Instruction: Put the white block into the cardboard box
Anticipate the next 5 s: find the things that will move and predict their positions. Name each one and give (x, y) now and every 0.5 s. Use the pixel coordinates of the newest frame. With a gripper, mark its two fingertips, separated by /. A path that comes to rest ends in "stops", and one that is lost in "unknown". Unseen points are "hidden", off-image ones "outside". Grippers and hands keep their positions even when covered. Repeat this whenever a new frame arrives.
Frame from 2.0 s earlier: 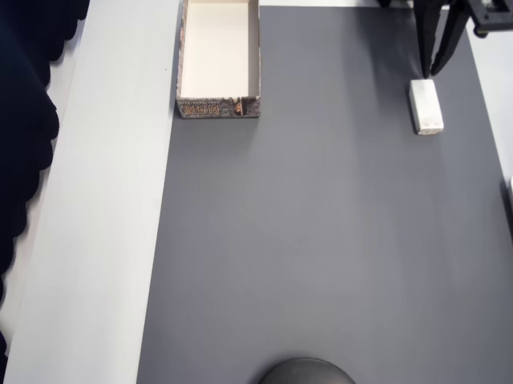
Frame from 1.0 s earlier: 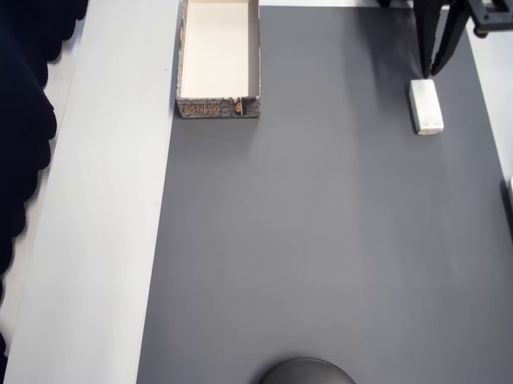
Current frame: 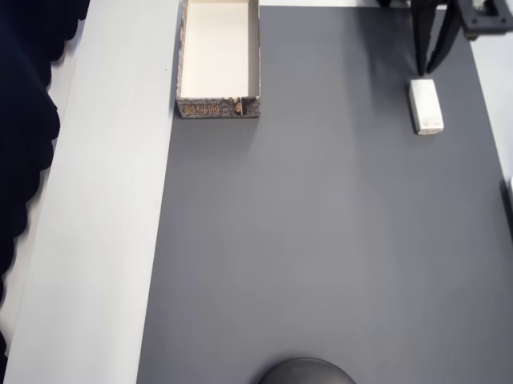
black gripper: (421, 74)/(428, 73) (426, 53)/(434, 50) (426, 58)/(434, 57) (425, 72)/(433, 71) (425, 82)/(433, 80) (421, 84)/(439, 82) (415, 87)/(450, 84) (414, 93)/(453, 90) (410, 101)/(448, 98) (408, 105)/(445, 102) (408, 110)/(445, 106)

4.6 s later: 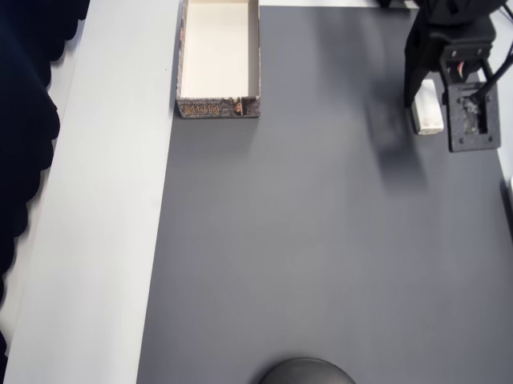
white block: (426, 106) (426, 106) (426, 106) (426, 106) (426, 106) (426, 104) (429, 91) (420, 60) (364, 28) (277, 17) (236, 19)
black gripper: (407, 106)/(445, 103) (408, 111)/(445, 106) (409, 112)/(444, 107) (410, 113)/(444, 108) (410, 111)/(442, 106) (412, 106)/(440, 101) (416, 91)/(442, 86) (405, 59)/(432, 57) (349, 24)/(376, 29) (264, 13)/(290, 19) (223, 17)/(248, 23)

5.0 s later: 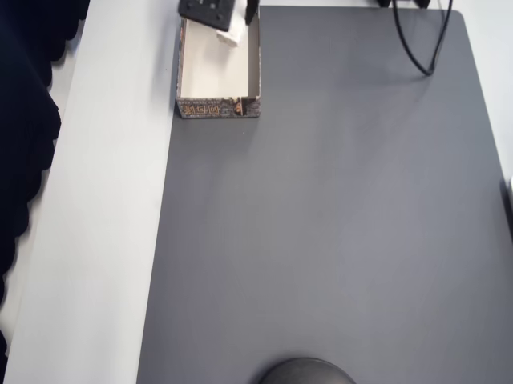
white block: (236, 19) (221, 22) (222, 26) (220, 38) (217, 50) (216, 55) stops
black gripper: (223, 17)/(248, 23) (208, 20)/(233, 26) (209, 26)/(235, 27) (207, 38)/(233, 39) (205, 50)/(231, 51) (205, 43)/(233, 45) (207, 23)/(239, 28) (209, 4)/(244, 10) outside outside outside

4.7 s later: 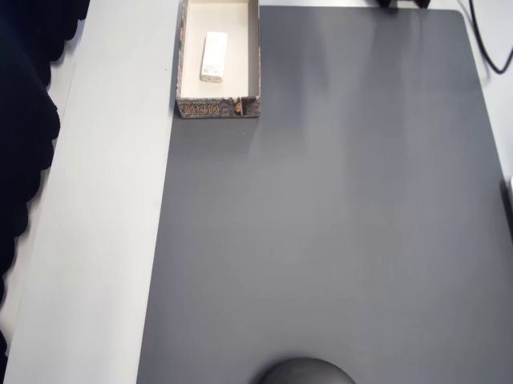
black gripper: outside outside outside (429, 58)/(437, 56) (430, 75)/(438, 72) (430, 81)/(438, 77) (428, 81)/(436, 78) (425, 78)/(433, 76) stops

